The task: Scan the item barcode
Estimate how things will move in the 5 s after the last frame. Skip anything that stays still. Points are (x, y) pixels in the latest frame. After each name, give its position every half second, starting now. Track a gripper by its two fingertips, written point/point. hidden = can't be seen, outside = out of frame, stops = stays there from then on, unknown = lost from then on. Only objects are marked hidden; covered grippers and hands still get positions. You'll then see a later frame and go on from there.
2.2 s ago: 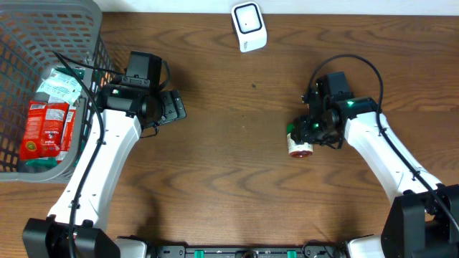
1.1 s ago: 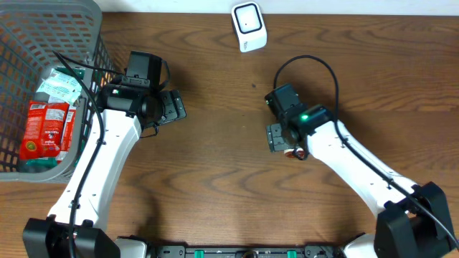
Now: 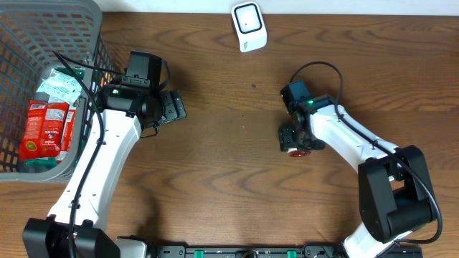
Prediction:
small jar with green lid: (298, 139) (299, 135) (297, 127) (298, 116) (296, 111) (299, 116) (302, 125) (302, 129) (302, 135) stops
robot's right gripper: (286, 146)/(308, 145) (289, 141)/(307, 142) (291, 129)/(306, 132) (290, 119)/(300, 123) (290, 111)/(295, 117) (295, 123)/(309, 129) (292, 130)/(310, 131) (292, 136)/(310, 137) (287, 137)/(314, 140) (295, 101)/(328, 103) (298, 91)/(332, 93)

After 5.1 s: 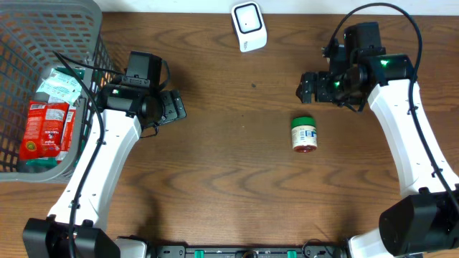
robot's left gripper: (147, 118)/(179, 108) (148, 127)/(181, 118) (101, 66)/(145, 56) (8, 69)/(54, 48) (48, 75)/(85, 63) (63, 86)/(97, 74) (77, 93)/(105, 83) (87, 98)/(110, 89) (93, 96)/(107, 91) (93, 95)/(113, 88) (93, 91)/(104, 87)
robot's right gripper: (298, 93)/(332, 96) (336, 91)/(369, 102) stops

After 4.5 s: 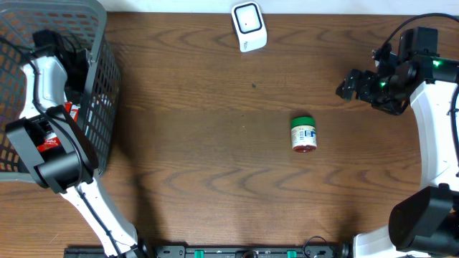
small orange and white box: hidden hidden hidden hidden hidden hidden (84, 75) (91, 68) (120, 63) (204, 92) (233, 107)
robot's left gripper: (93, 95)/(113, 88) (93, 91)/(104, 87) (31, 53)/(57, 44) (53, 74)/(83, 62) (91, 101)/(111, 88) (99, 99)/(106, 94) (94, 90)/(96, 89) (37, 47)/(39, 46) (115, 66)/(116, 65) (198, 94)/(199, 94) (237, 111)/(239, 111)

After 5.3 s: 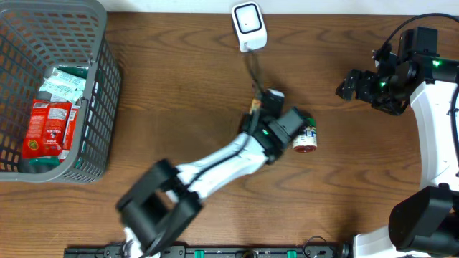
small orange and white box: (257, 112) (263, 120) (259, 120) (255, 120) (253, 120) (253, 120) (253, 120) (259, 123) (259, 123) (257, 119) (256, 116)
robot's left gripper: (256, 119)/(258, 119) (265, 126)/(266, 127) (261, 124)/(269, 129) (259, 124)/(272, 134) (230, 101)/(246, 104) (241, 118)/(250, 121) (242, 115)/(250, 119) (253, 122)/(259, 126) (251, 122)/(257, 126) (252, 122)/(253, 122) (255, 116)/(256, 117)

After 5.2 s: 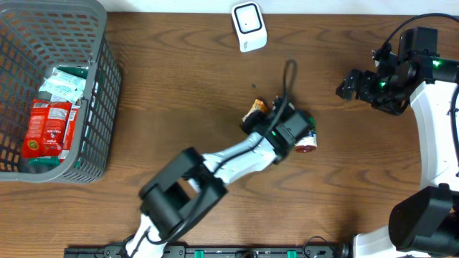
small orange and white box: (255, 115) (255, 115) (257, 116) (257, 116) hidden (260, 119) (265, 121) (272, 124) stops
robot's left gripper: (255, 118)/(256, 119) (253, 120)/(254, 121) (252, 118)/(261, 127) (253, 110)/(267, 123) (249, 101)/(276, 116) (248, 112)/(274, 125) (256, 120)/(267, 125) (272, 125)/(283, 127) (264, 120)/(283, 124) (156, 55)/(184, 50) (1, 101)/(29, 76)

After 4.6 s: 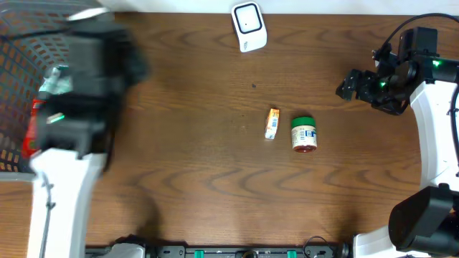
red pouch: (46, 129) (46, 129) (46, 129) (46, 129) (46, 129) (41, 124) (52, 125) (62, 128) (54, 121) (37, 104) (23, 90)
robot's left gripper: (105, 57)/(135, 47) (10, 105)/(38, 83) (41, 121)/(67, 107) (39, 128)/(64, 115) (45, 130)/(70, 119) (53, 126)/(55, 126) outside/(1, 82) (12, 104)/(45, 85) (61, 121)/(84, 111) (58, 106)/(60, 105) outside

